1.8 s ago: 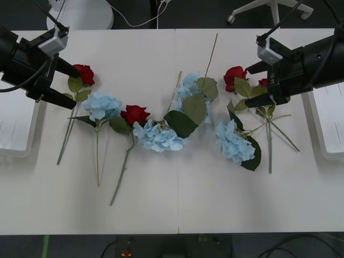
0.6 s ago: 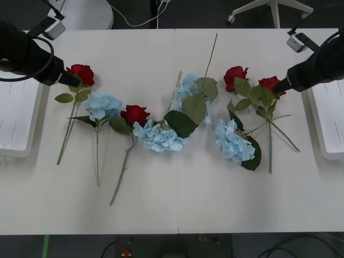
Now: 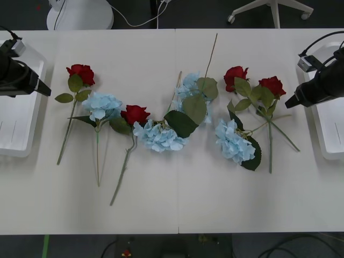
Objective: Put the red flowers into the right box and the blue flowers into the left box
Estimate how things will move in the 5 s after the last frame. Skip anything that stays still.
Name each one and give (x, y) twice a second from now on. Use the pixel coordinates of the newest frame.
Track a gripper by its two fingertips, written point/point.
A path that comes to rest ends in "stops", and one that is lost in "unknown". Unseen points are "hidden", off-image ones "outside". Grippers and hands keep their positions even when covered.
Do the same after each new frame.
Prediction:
red rose: (76, 96) (76, 96) (76, 96) (76, 96) (76, 93) (78, 72) (96, 44) (136, 38) (170, 34) (179, 36) (187, 38)
red rose: (249, 97) (249, 97) (248, 98) (249, 98) (248, 94) (256, 89) (271, 97) (270, 112) (268, 124) (268, 126) (267, 128)
red rose: (269, 105) (269, 105) (268, 105) (268, 105) (270, 95) (287, 74) (305, 71) (297, 87) (289, 101) (287, 105) (285, 108)
robot's left gripper: (48, 93)/(18, 94) (67, 105)/(38, 104) (81, 114)/(53, 112) (86, 117)/(60, 116) (78, 116)/(73, 116) (79, 91)/(78, 91) (91, 58)/(91, 58) (134, 60)/(134, 60) (180, 77)/(179, 77) (199, 78)/(199, 78) (200, 78)/(200, 78)
robot's right gripper: (288, 104)/(312, 97) (272, 107)/(296, 101) (263, 110)/(286, 103) (269, 108)/(274, 107) (266, 102)/(267, 102) (285, 76)/(285, 76) (318, 65)/(319, 64) (316, 76)/(317, 76) (285, 108)/(288, 107) (271, 109)/(289, 107) (278, 99)/(282, 101)

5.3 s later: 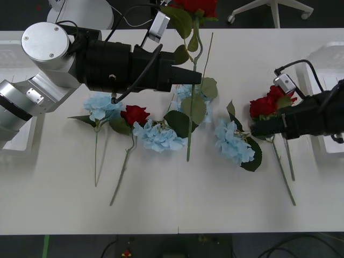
red rose: (192, 39) (192, 39) (192, 39) (192, 39) (203, 41) (213, 43) (223, 45) hidden hidden hidden hidden
blue hydrangea: (195, 96) (195, 96) (195, 96) (195, 96) (196, 95) (197, 95) (198, 95) (209, 98) (219, 101) stops
robot's left gripper: (200, 78)/(200, 78) (200, 78)/(200, 78) (200, 78)/(200, 78) (200, 78)/(200, 78) (202, 77)/(198, 78) (207, 76)/(195, 79) (206, 71)/(194, 78) (139, 70)/(129, 73) (78, 92)/(60, 90) (74, 111)/(44, 109) (91, 133)/(64, 129)
robot's right gripper: (252, 129)/(252, 128) (218, 144)/(219, 142) (184, 137)/(187, 135) (176, 132)/(178, 132) (177, 132)/(177, 132) (177, 132)/(178, 132) (212, 118)/(212, 118) (287, 92)/(287, 92) outside outside outside

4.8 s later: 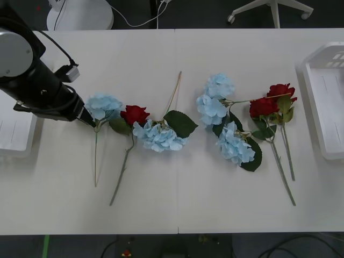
blue hydrangea: (102, 117) (102, 117) (103, 118) (104, 119) (106, 102) (55, 53) (17, 43) (12, 65) (7, 88) (6, 92) (6, 92)
robot's left gripper: (88, 121)/(59, 117) (94, 142)/(68, 140) (108, 146)/(83, 143) (101, 155)/(91, 153) (99, 142)/(99, 142) (64, 89)/(64, 89) outside outside outside (6, 98)/outside (73, 107)/(45, 101)
robot's right gripper: outside outside outside (303, 124)/(322, 123) (287, 127)/(306, 127) (274, 129)/(293, 128) (280, 130)/(283, 130) (283, 119)/(283, 119) outside outside outside

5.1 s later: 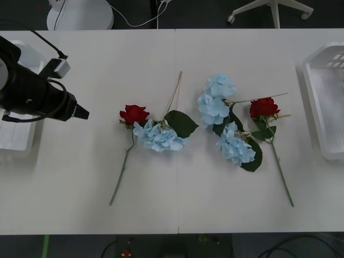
red rose: (130, 134) (130, 134) (130, 134) (130, 134) (127, 132) (121, 120) (115, 80) (145, 61) (168, 46) (189, 47) (191, 47)
red rose: (267, 130) (267, 130) (267, 130) (267, 130) (267, 130) (267, 130) (274, 126) (292, 111) hidden hidden (343, 81)
robot's left gripper: (87, 116)/(59, 111) (119, 144)/(91, 142) (142, 145)/(115, 142) (142, 148)/(117, 144) (129, 148)/(127, 147) (131, 136)/(130, 136) (115, 92)/(114, 92) (154, 80)/(154, 80) (177, 68)/(177, 67) (204, 70)/(204, 70) (205, 68)/(205, 68)
robot's right gripper: outside outside (335, 83)/outside (288, 118)/(312, 118) (269, 129)/(292, 128) (260, 135)/(281, 134) (272, 137)/(272, 137) (305, 108)/(305, 108) outside outside outside

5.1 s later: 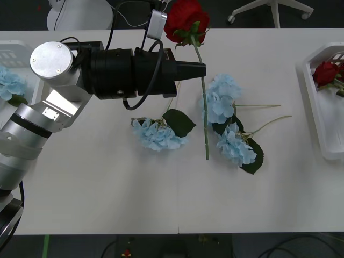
red rose: (192, 47) (192, 47) (192, 47) (192, 47) (192, 47) (192, 47) (192, 47) (193, 49) (216, 52) (269, 50) (322, 48)
robot's left gripper: (205, 68)/(205, 68) (205, 68)/(205, 68) (205, 68)/(205, 68) (205, 68)/(205, 67) (205, 68)/(205, 67) (205, 68)/(205, 67) (205, 68)/(205, 67) (206, 68)/(205, 67) (210, 75)/(201, 61) (211, 76)/(201, 61) (189, 68)/(182, 56)
robot's right gripper: outside outside (305, 84)/(321, 85) (275, 125)/(281, 125) (252, 139)/(256, 136) (215, 149)/(221, 148) (199, 138)/(202, 138) (200, 135)/(200, 135) (200, 133)/(200, 133) (213, 125)/(213, 125) (318, 97)/(318, 97)

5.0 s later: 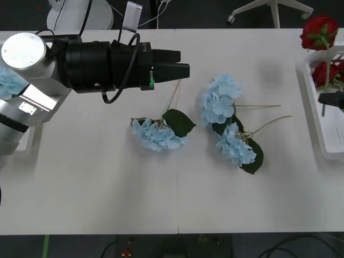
blue hydrangea: (242, 144) (242, 144) (242, 144) (242, 144) (242, 144) (242, 144) (242, 144) (242, 144) (240, 145) (241, 137) (249, 111)
robot's left gripper: (189, 68)/(182, 56) (113, 77)/(105, 61) (95, 80)/(82, 61) (114, 63)/(92, 45) (135, 75)/(114, 56) (86, 104)/(88, 72) (104, 82)/(119, 53) (143, 93)/(170, 81) (148, 103)/(175, 97) (149, 114)/(176, 109) (158, 118)/(162, 118)
robot's right gripper: (318, 97)/(318, 97) outside outside outside outside (334, 129)/(333, 104) (309, 130)/(299, 109) (273, 132)/(264, 113) (260, 135)/(254, 124) (252, 131)/(252, 131) (276, 111)/(276, 111)

